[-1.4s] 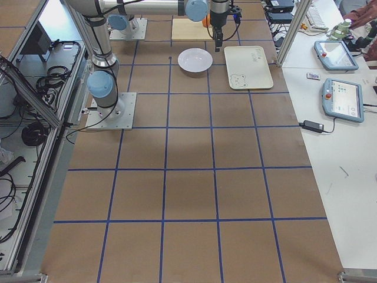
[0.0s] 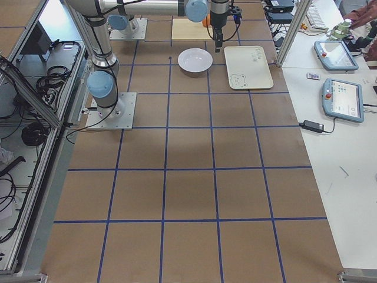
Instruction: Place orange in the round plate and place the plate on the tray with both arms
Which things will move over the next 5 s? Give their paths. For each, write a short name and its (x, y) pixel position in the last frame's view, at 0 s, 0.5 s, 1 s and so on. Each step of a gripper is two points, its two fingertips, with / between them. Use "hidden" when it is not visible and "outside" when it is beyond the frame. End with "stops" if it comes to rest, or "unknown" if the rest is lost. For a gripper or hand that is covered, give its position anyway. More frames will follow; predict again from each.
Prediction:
orange: (207, 22) (207, 22) (207, 22) (207, 22) (207, 22) (207, 22) hidden hidden hidden (210, 25) (204, 41)
robot's left gripper: outside outside outside outside outside outside/(202, 4) (205, 8)/(205, 16) (207, 15)/(208, 22) (208, 18)/(209, 23) (209, 23)/(211, 28) (204, 38)/(208, 43)

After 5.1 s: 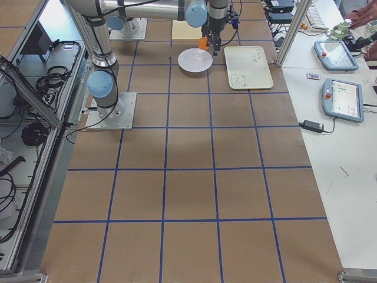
orange: (204, 43) (198, 49) (192, 55) (189, 58) (189, 58) hidden hidden (189, 58) hidden hidden hidden
round white plate: (195, 60) (195, 60) (195, 60) (195, 60) (195, 60) (195, 60) (195, 60) (195, 60) (198, 60) (202, 59) (210, 57)
robot's left gripper: (203, 40)/(207, 45) (197, 48)/(201, 54) (201, 39)/(207, 46) (209, 17)/(214, 23) outside/(211, 4) outside outside stops
robot's right gripper: (213, 44)/(215, 55) (213, 44)/(215, 56) (212, 47)/(214, 58) (207, 55)/(208, 68) (201, 61)/(200, 75) (197, 65)/(195, 78) (197, 65)/(194, 78) (196, 64)/(194, 75) (196, 69)/(195, 71) (199, 67)/(199, 68) (208, 63)/(208, 64)

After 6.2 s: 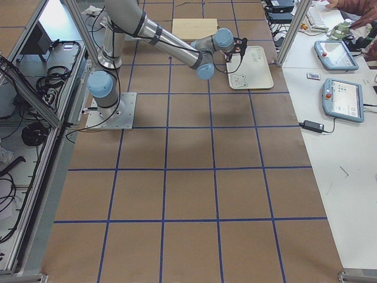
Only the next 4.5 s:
round white plate: (231, 51) (243, 53) (251, 56) stops
robot's right gripper: (234, 52)/(234, 53) (254, 51)/(254, 51) (254, 55)/(254, 55) (252, 59)/(252, 59) (255, 54)/(255, 66) (252, 55)/(249, 70) (230, 41)/(228, 54) (215, 35)/(214, 46) (213, 38)/(214, 50) (210, 38)/(211, 51)

